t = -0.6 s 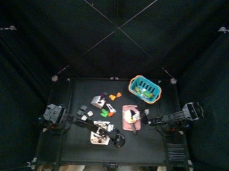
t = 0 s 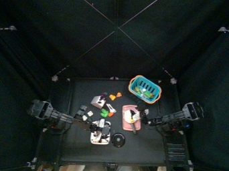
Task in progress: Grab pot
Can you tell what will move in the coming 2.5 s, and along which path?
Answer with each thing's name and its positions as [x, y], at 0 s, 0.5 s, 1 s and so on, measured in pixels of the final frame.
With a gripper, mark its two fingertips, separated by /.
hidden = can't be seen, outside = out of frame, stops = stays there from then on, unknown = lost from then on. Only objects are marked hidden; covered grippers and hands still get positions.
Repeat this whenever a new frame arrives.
small pot with food: [100, 130] [100, 130] [100, 130] [100, 130] [98, 130] [95, 130]
robot's left gripper: [111, 129]/[108, 138] [99, 125]/[96, 133] [96, 121]/[95, 130] [96, 121]/[96, 129] [96, 121]/[96, 128] [96, 122]/[96, 126]

